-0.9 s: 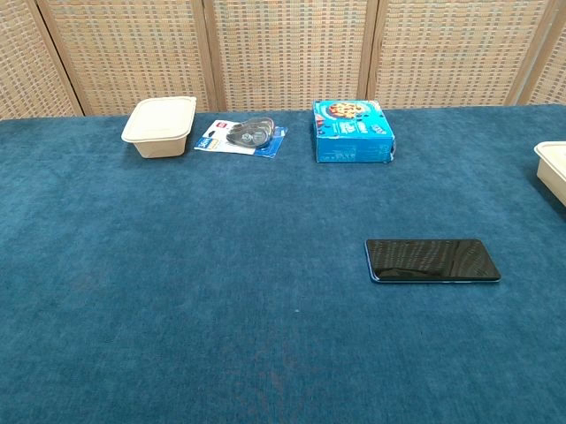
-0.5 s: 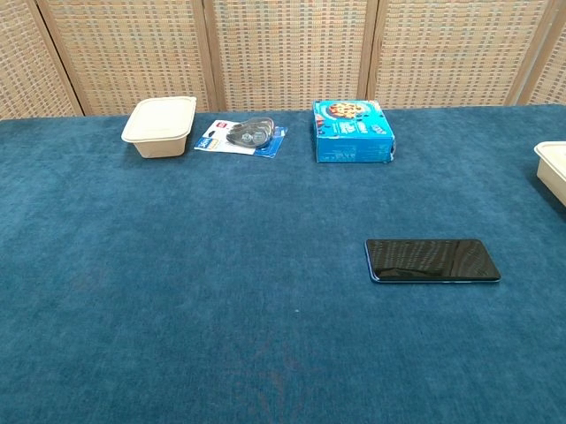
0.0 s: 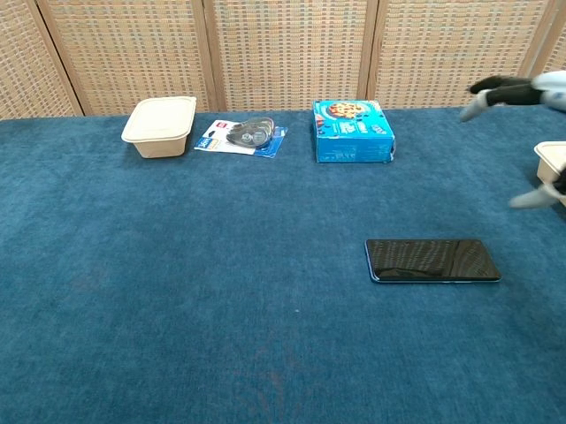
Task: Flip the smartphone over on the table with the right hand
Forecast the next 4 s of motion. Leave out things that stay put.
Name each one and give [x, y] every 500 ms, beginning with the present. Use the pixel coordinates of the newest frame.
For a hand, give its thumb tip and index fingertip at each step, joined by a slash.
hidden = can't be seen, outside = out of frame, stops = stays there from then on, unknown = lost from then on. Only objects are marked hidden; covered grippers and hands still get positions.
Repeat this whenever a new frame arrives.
light blue smartphone: [432, 261] [432, 261] [432, 261] [432, 261] [432, 261] [430, 258] [410, 244] [369, 216] [378, 230]
right robot hand: [512, 203]/[462, 118] [380, 251]/[342, 180] [376, 275]/[342, 212] [395, 281]/[362, 222] [399, 284]/[370, 232] [398, 283]/[373, 234] [385, 262]/[361, 211] [368, 219]/[344, 159] [429, 179]/[404, 150]

